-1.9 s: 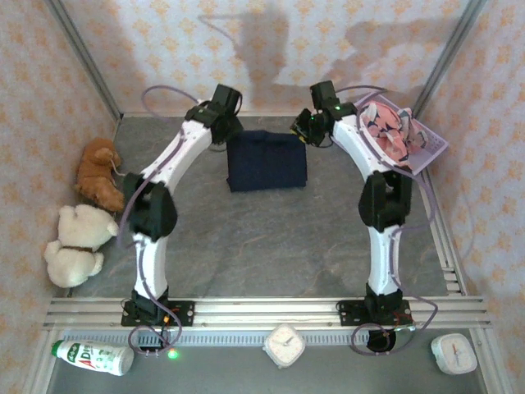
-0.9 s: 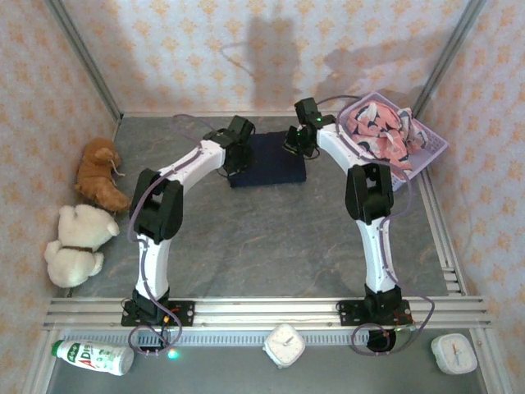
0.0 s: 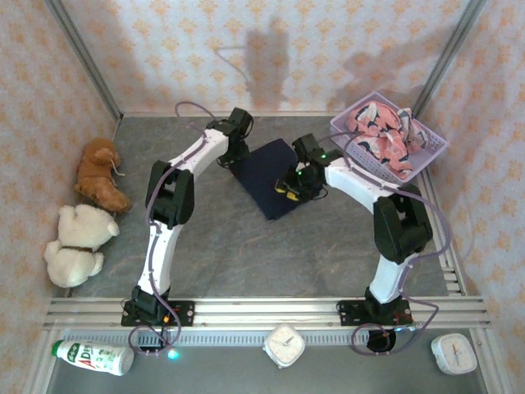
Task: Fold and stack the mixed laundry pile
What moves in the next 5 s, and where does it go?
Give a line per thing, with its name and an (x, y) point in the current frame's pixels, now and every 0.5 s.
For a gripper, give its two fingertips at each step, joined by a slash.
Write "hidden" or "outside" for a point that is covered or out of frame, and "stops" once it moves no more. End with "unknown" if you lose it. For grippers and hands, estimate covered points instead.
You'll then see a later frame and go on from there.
folded navy garment: (276, 179) (276, 179) (278, 182) (262, 181) (254, 179) (215, 167) (189, 159) (186, 158) stops
pink shark-print shorts: (386, 135) (386, 135) (386, 135) (386, 135) (386, 135) (386, 135) (383, 121) (379, 98) (364, 93) (314, 163) (295, 206)
robot's left gripper: (233, 160)/(236, 159) (244, 171)/(253, 168) (244, 187)/(258, 182) (222, 159)/(241, 156) (238, 187)/(258, 184) (188, 174)/(207, 171) (152, 162)/(177, 157) (162, 149)/(185, 132) (194, 175)/(217, 159) (194, 177)/(217, 159) (211, 177)/(231, 163)
robot's right gripper: (280, 190)/(288, 195) (292, 162)/(299, 167) (294, 186)/(300, 191) (306, 155)/(323, 168) (320, 157)/(342, 171) (356, 128)/(379, 145) (374, 123)/(391, 142) (375, 116)/(376, 117) (385, 40)/(385, 40) (325, 137)/(337, 151) (316, 172)/(334, 182)

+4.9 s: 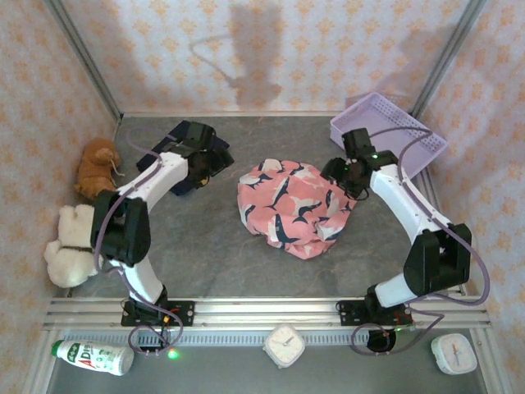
pink shark-print shorts: (295, 206) (295, 206) (294, 188) (288, 162) (282, 174) (272, 205) (274, 205) (287, 196) (299, 186) (297, 181) (291, 178)
robot's left gripper: (206, 178)/(227, 163) (243, 180)/(262, 168) (263, 164)/(263, 164) (253, 120)/(253, 119) (240, 89)/(240, 89) (215, 146)/(241, 139) (192, 204)/(218, 194) (224, 201)/(225, 200) (237, 172)/(258, 167) (228, 207)/(248, 200) (254, 178)/(254, 178)
robot's right gripper: (328, 177)/(345, 188) (304, 192)/(325, 201) (324, 172)/(324, 172) (335, 112)/(335, 112) (332, 94)/(332, 94) (317, 135)/(340, 143) (316, 213)/(339, 223) (331, 209)/(331, 209) (332, 160)/(351, 170) (339, 198)/(363, 210) (348, 193)/(348, 193)

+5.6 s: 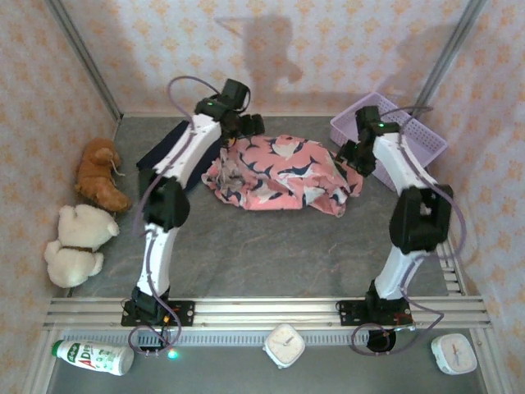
pink shark-print shorts: (283, 174) (284, 180) (284, 180) (285, 180) (285, 179) (283, 177) (284, 160) (294, 81) (276, 161) (277, 162) (276, 172)
robot's left gripper: (234, 137)/(258, 130) (224, 182)/(247, 176) (241, 189)/(248, 184) (247, 193)/(258, 185) (253, 187)/(254, 187) (236, 179)/(236, 179) (234, 112)/(234, 112) (208, 58)/(208, 58) (193, 207)/(216, 191) (239, 188)/(247, 184) (234, 216)/(244, 213)
robot's right gripper: (341, 162)/(356, 171) (348, 174)/(366, 185) (349, 182)/(367, 192) (350, 182)/(368, 193) (342, 184)/(349, 190) (359, 175)/(359, 176) (344, 119)/(344, 119) (375, 54)/(375, 54) (345, 176)/(368, 194) (316, 174)/(323, 178) (325, 208)/(334, 212)

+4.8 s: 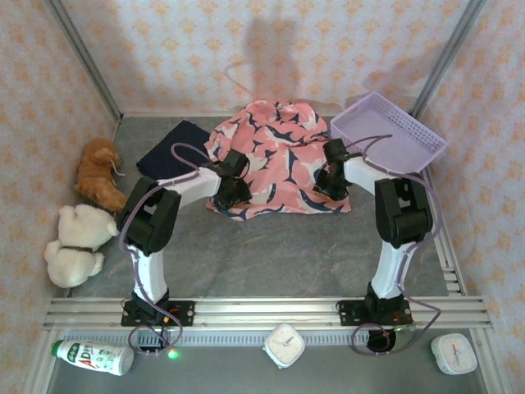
pink shark-print shorts: (277, 163) (273, 190) (272, 199) (272, 199) (268, 199) (266, 197) (273, 185) (273, 171) (272, 175) (277, 189) (282, 203)
robot's left gripper: (236, 202)/(246, 199) (217, 230)/(240, 222) (219, 178)/(242, 170) (193, 216)/(219, 207) (190, 244)/(204, 236) (202, 244)/(202, 244) (199, 193)/(200, 193) (194, 168)/(204, 161) (192, 161)/(214, 148) (223, 185)/(233, 181) (218, 206)/(237, 205)
robot's right gripper: (319, 192)/(327, 196) (334, 227)/(346, 232) (316, 179)/(337, 190) (315, 242)/(342, 250) (321, 262)/(328, 264) (327, 256)/(327, 256) (330, 186)/(330, 186) (314, 116)/(316, 118) (303, 121)/(317, 132) (293, 167)/(303, 173) (310, 184)/(321, 188)

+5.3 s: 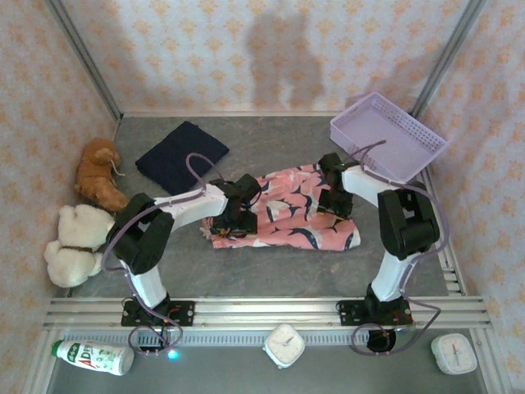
pink shark-print shorts: (285, 211) (285, 212) (285, 213) (287, 198) (287, 194) (287, 194) (286, 193) (282, 193) (276, 195) stops
robot's left gripper: (224, 231)/(249, 230) (194, 195)/(222, 185) (203, 201)/(215, 197) (198, 203)/(217, 196) (194, 194)/(218, 187) (228, 229)/(241, 227) (215, 231)/(226, 233) (200, 219)/(215, 226) (192, 215)/(217, 222) (188, 220)/(212, 205) (197, 223)/(210, 212)
robot's right gripper: (325, 212)/(338, 216) (316, 167)/(335, 176) (320, 176)/(321, 177) (317, 144)/(317, 144) (313, 148)/(328, 156) (318, 196)/(330, 203) (324, 199)/(336, 205) (325, 198)/(338, 203) (333, 200)/(346, 205) (332, 189)/(347, 195) (308, 188)/(318, 192)

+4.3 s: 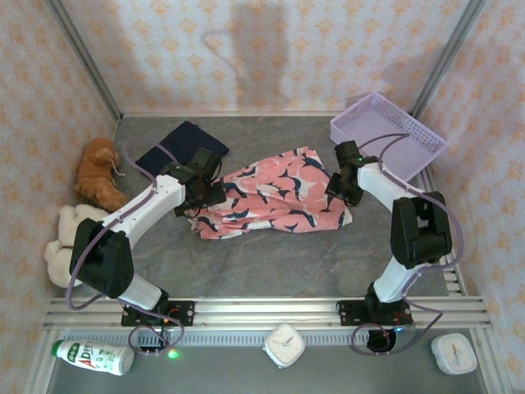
pink shark-print shorts: (276, 195) (276, 195) (276, 194) (276, 193) (276, 192) (277, 190) (281, 191) (285, 191) stops
robot's left gripper: (187, 207)/(216, 199) (196, 223)/(211, 212) (200, 216)/(208, 211) (205, 204)/(205, 204) (228, 164)/(229, 163) (221, 167)/(222, 167) (224, 161)/(225, 161) (264, 167)/(265, 167) (286, 182)/(294, 183) (266, 166)/(297, 167) (252, 194)/(256, 194)
robot's right gripper: (333, 194)/(347, 200) (328, 186)/(343, 193) (280, 193)/(287, 194) (270, 199)/(270, 199) (258, 198)/(258, 198) (288, 180)/(298, 184) (320, 208)/(327, 211) (318, 205)/(324, 208) (318, 205)/(324, 208) (324, 200)/(337, 205) (304, 175)/(310, 178)

